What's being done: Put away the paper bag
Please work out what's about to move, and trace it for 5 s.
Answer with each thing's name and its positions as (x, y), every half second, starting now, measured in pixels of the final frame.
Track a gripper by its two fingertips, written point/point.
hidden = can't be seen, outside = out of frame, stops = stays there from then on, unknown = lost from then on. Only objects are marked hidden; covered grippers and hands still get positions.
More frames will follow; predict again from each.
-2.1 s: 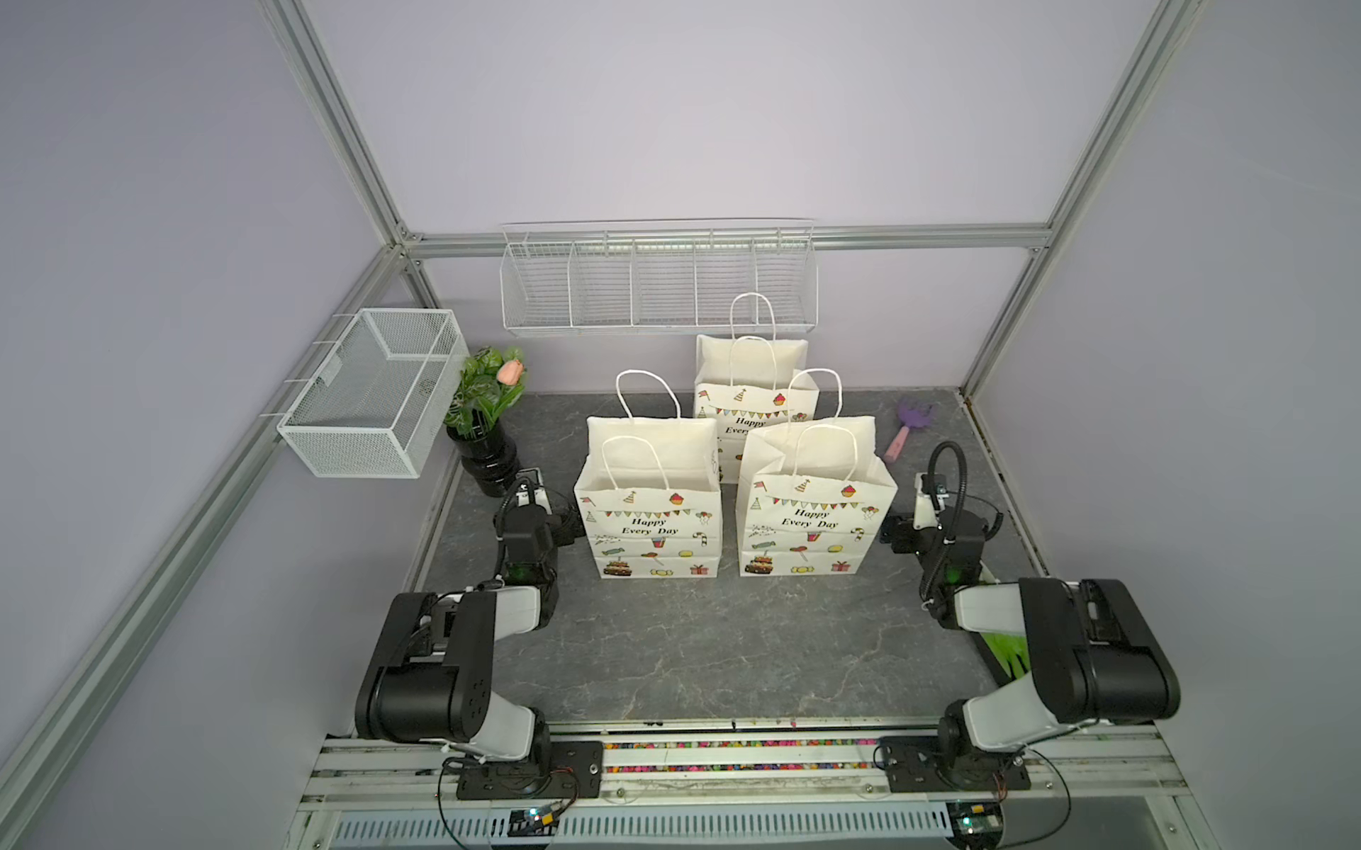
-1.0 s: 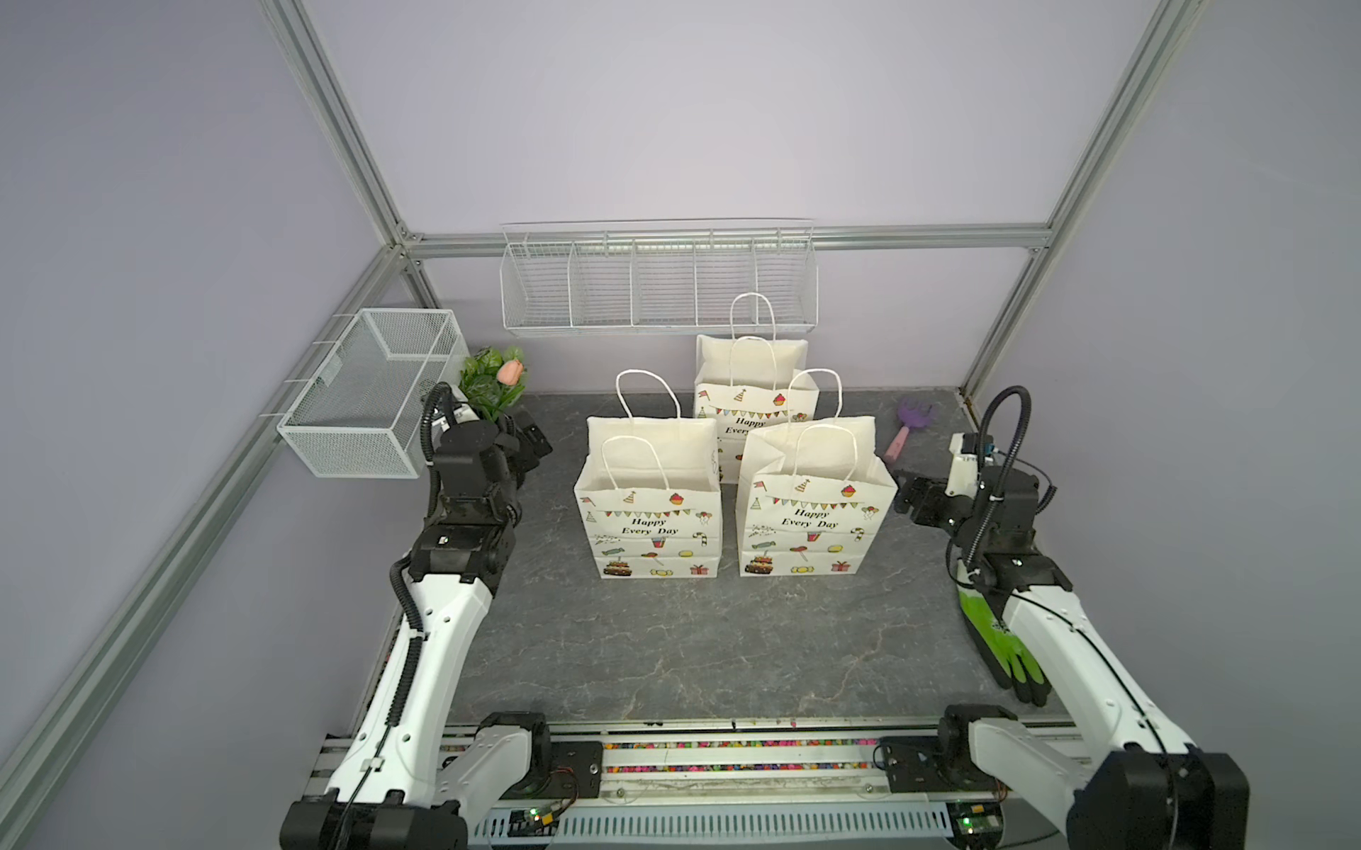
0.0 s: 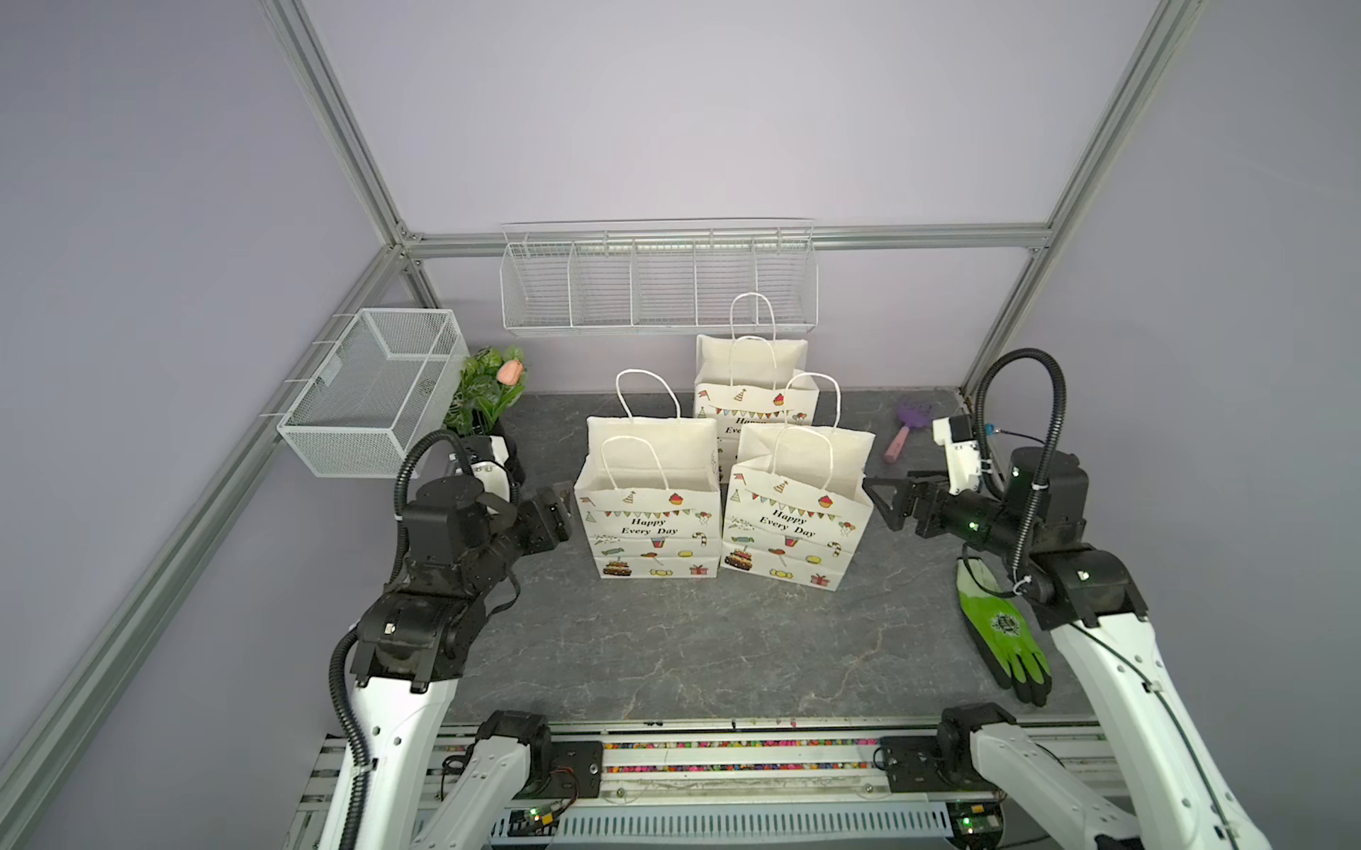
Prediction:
white printed paper bag: (797, 501) (797, 501) (797, 501) (796, 500) (803, 503) (811, 507) (815, 518) (814, 536) (811, 493) (811, 460) (803, 454)
robot's left gripper: (525, 496)/(570, 485) (567, 498)/(607, 499) (634, 531)/(674, 546) (661, 529)/(702, 548) (661, 524)/(704, 543) (696, 455)/(746, 484) (728, 454)/(754, 481) (736, 491)/(742, 505) (739, 485)/(739, 486) (741, 434)/(741, 435) (732, 431)/(732, 432)
robot's right gripper: (867, 477)/(910, 472) (829, 523)/(864, 513) (830, 512)/(861, 505) (841, 505)/(852, 503) (860, 488)/(861, 488) (883, 478)/(884, 477) (893, 494)/(894, 493) (892, 490)/(893, 489) (880, 485)/(884, 476) (886, 535)/(907, 492) (879, 533)/(901, 495)

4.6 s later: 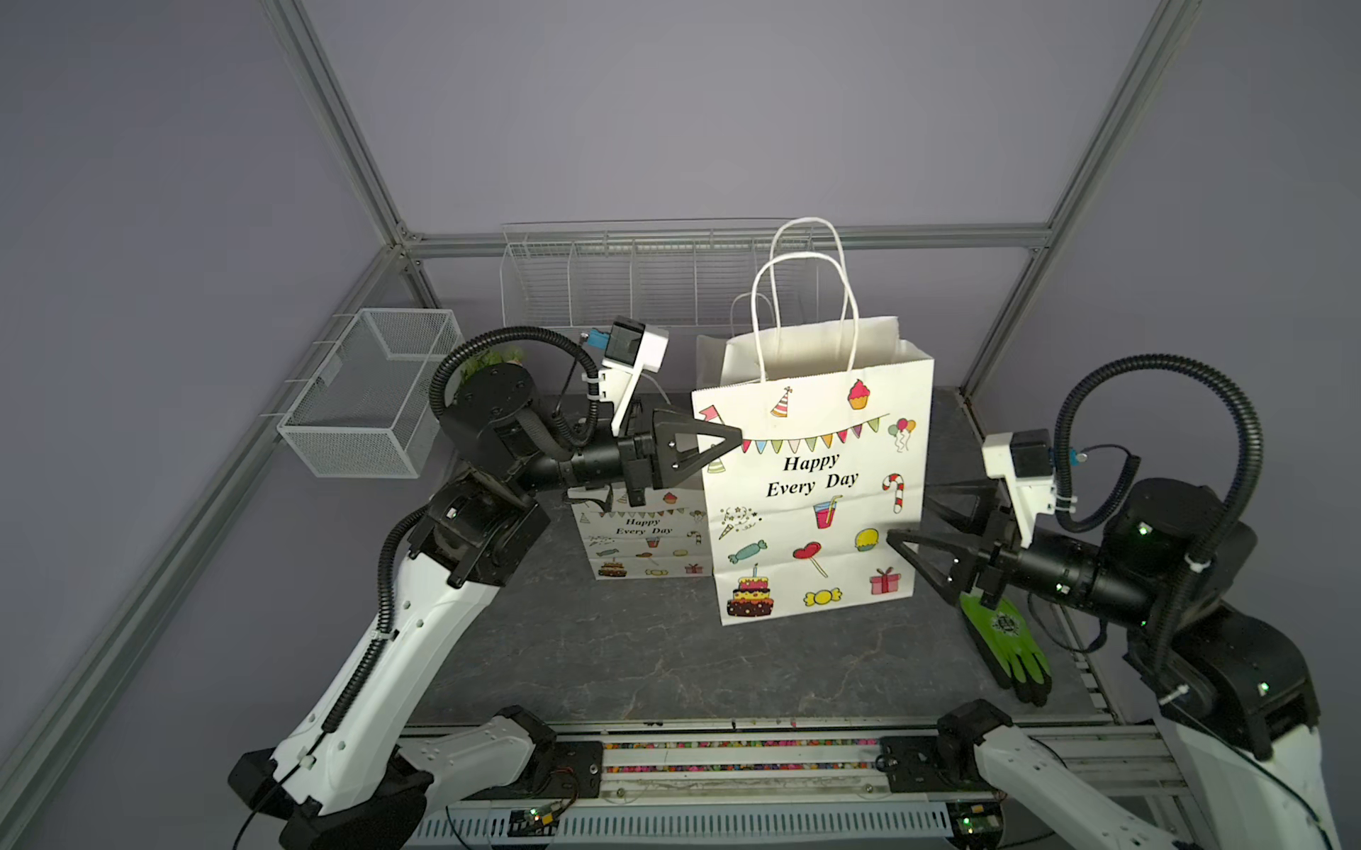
white printed paper bag: (812, 463) (800, 451) (799, 446) (806, 460) (807, 476) (811, 479) (816, 468) (807, 448) (798, 431) (795, 417) (796, 416)
robot's left gripper: (739, 436)/(739, 436) (728, 424)/(728, 424) (717, 417)/(717, 417) (725, 421)/(725, 421) (732, 430)/(732, 431) (732, 433)/(733, 439) (708, 448)/(723, 477) (667, 406)/(687, 445) (678, 410)/(681, 440) (696, 422)/(697, 435) (697, 412)/(700, 436)
robot's right gripper: (886, 532)/(911, 491) (874, 535)/(894, 497) (863, 541)/(879, 507) (873, 526)/(882, 479) (862, 484)/(867, 459) (857, 450)/(857, 448) (888, 429)/(889, 428) (890, 420)/(889, 418) (889, 382)/(888, 381) (888, 379)/(887, 378) (876, 369)/(875, 369)

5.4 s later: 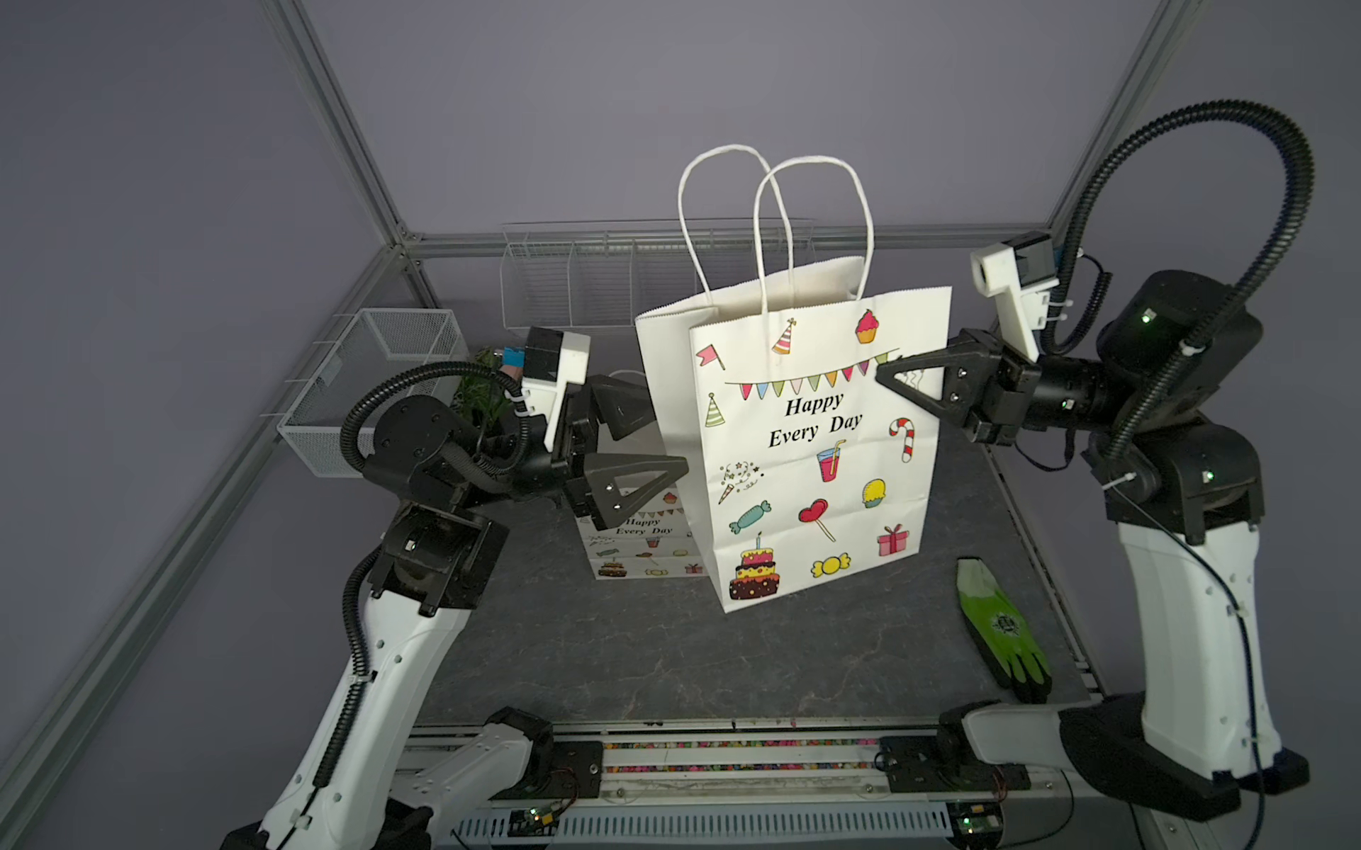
white printed paper bag: (797, 423) (795, 431) (789, 439) (794, 436) (806, 425) (805, 437) (809, 452) (807, 457) stops
robot's left gripper: (678, 401)/(685, 464) (679, 383)/(687, 405) (683, 379)/(689, 395) (684, 374)/(699, 419) (699, 405)/(705, 429) (698, 398)/(709, 432) (680, 394)/(687, 462) (700, 395)/(703, 454) (704, 400)/(707, 455) (712, 405)/(716, 458) (716, 416)/(719, 454)
robot's right gripper: (882, 372)/(881, 371) (875, 392)/(875, 391) (871, 395)/(871, 393) (874, 381)/(874, 380) (891, 369)/(890, 368) (879, 384)/(878, 383) (875, 388)/(874, 387) (861, 395)/(861, 394) (849, 407)/(849, 406) (835, 412)/(835, 411) (847, 406)/(848, 405)

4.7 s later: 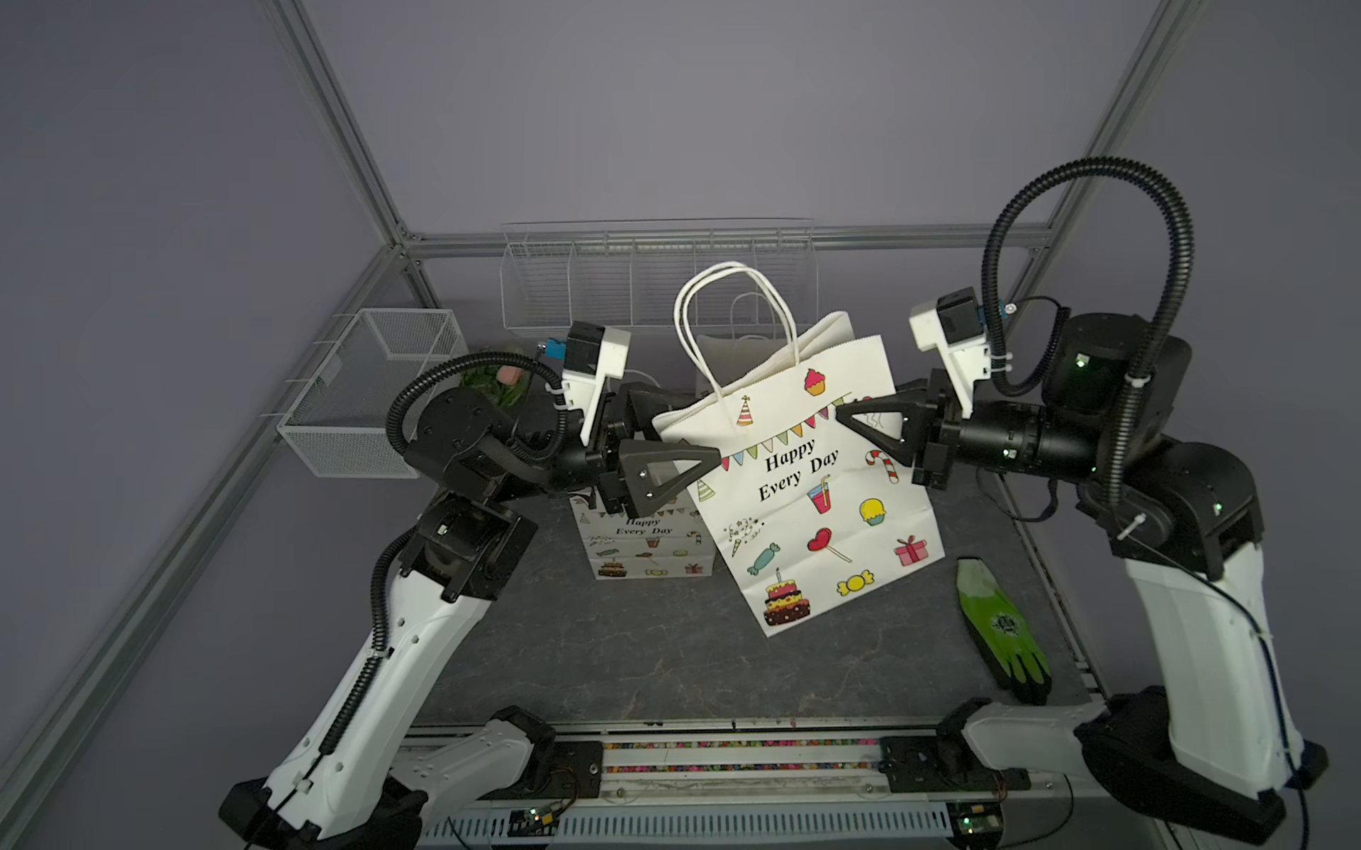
white printed paper bag: (806, 467) (812, 463) (800, 456) (788, 449) (776, 442) (796, 455) (817, 460) (820, 476) stops
robot's left gripper: (714, 411)/(717, 458) (718, 420)/(720, 450) (723, 427)/(724, 441) (724, 432)/(724, 433) (716, 386)/(717, 387) (724, 396)/(724, 396) (740, 378)/(740, 378) (745, 382)/(745, 382) (751, 387)/(751, 387) stops
robot's right gripper: (838, 409)/(839, 407) (848, 405)/(848, 403) (850, 403)/(851, 402) (847, 419)/(859, 398) (893, 401)/(925, 372) (949, 377)/(952, 367) (914, 455)/(907, 415) (905, 444)/(901, 419) (898, 421)/(898, 417) (906, 418)/(905, 400) (941, 426)/(964, 390)

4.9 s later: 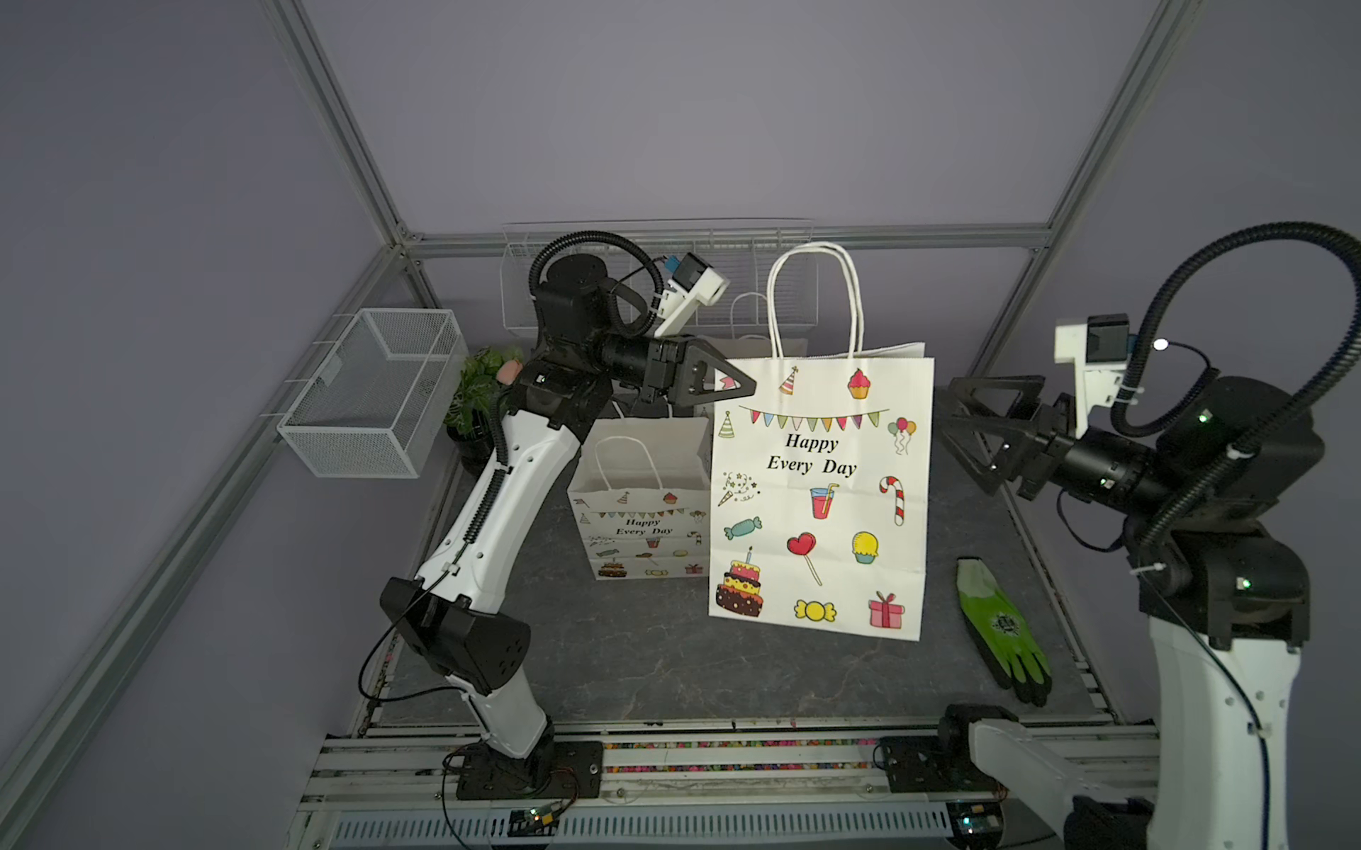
white printed paper bag: (821, 487) (825, 474) (831, 450) (825, 442) (812, 427) (805, 429) (809, 453) (810, 465) (815, 483) stops
robot's left gripper: (754, 391)/(754, 391) (756, 386)/(755, 386) (765, 369)/(765, 369) (757, 360)/(757, 360) (731, 340)/(731, 340) (730, 342)/(730, 342) (739, 372)/(739, 372) (741, 387)/(741, 387) (750, 398)/(750, 398) stops
robot's right gripper: (931, 419)/(952, 385) (943, 427)/(949, 393) (900, 420)/(901, 403) (875, 419)/(876, 417) (861, 428)/(864, 419) (845, 437)/(856, 420) (867, 422)/(868, 421) (912, 410)/(936, 398) (920, 411)/(916, 393) (934, 445)/(920, 405) (914, 429)/(920, 400)

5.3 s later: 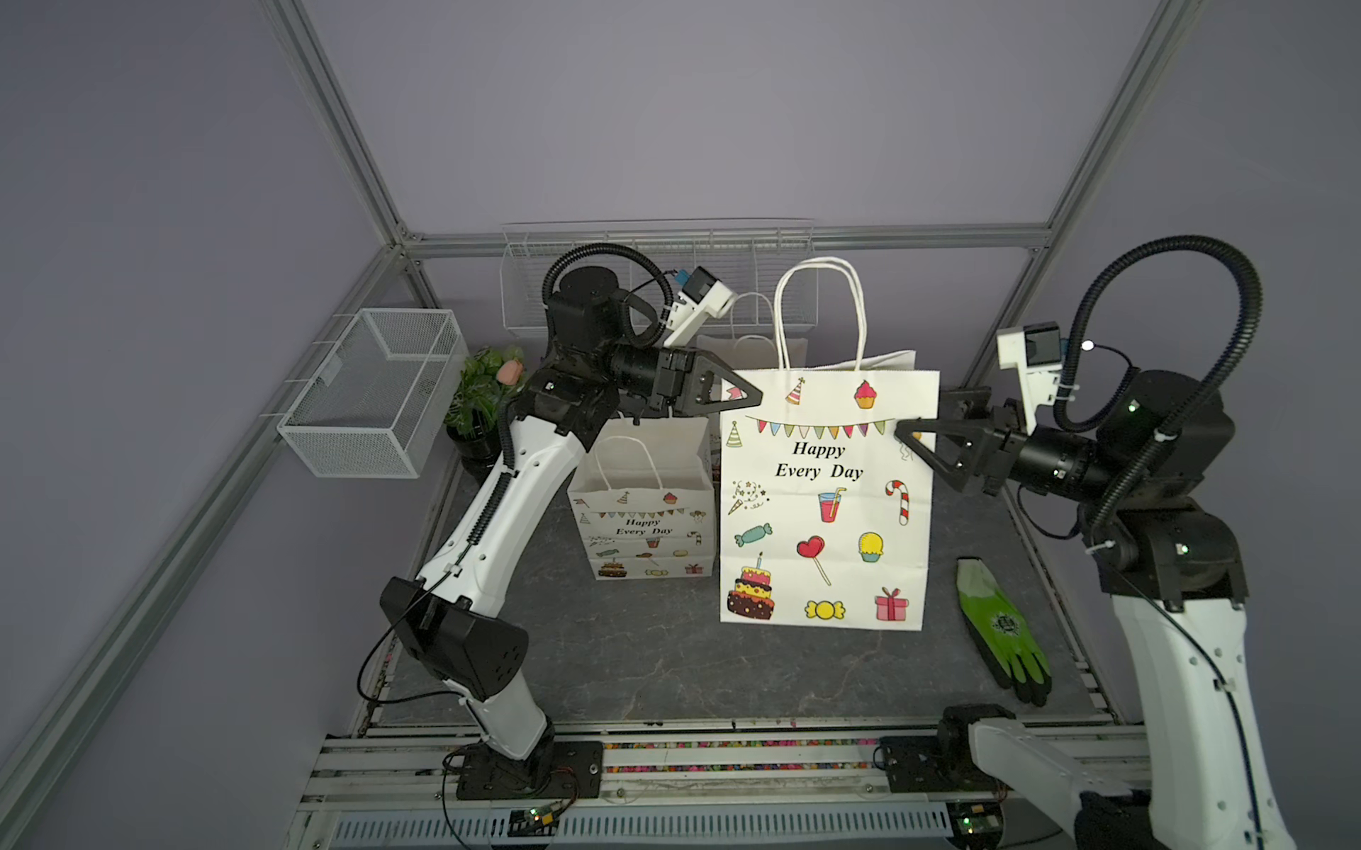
white printed paper bag: (829, 487) (831, 487) (829, 492) (825, 499) (825, 499) (823, 498) (828, 497) (832, 492) (842, 473) (857, 460) (855, 457)
robot's left gripper: (761, 402)/(760, 402) (762, 401)/(762, 401) (762, 400)/(762, 400) (762, 400)/(761, 400) (763, 403)/(763, 403) (764, 406)/(764, 406) (765, 405)/(765, 405) (768, 406)/(764, 409) (742, 429)/(756, 459) (793, 474)/(805, 501) (779, 477)/(784, 487)
robot's right gripper: (900, 427)/(913, 401) (906, 428)/(929, 402) (890, 436)/(902, 409) (893, 439)/(893, 420) (890, 439)/(896, 419) (894, 433)/(900, 419) (892, 427)/(894, 422) (892, 423)/(892, 422) (915, 400)/(915, 399) (923, 375)/(923, 375) (925, 375)/(924, 374)

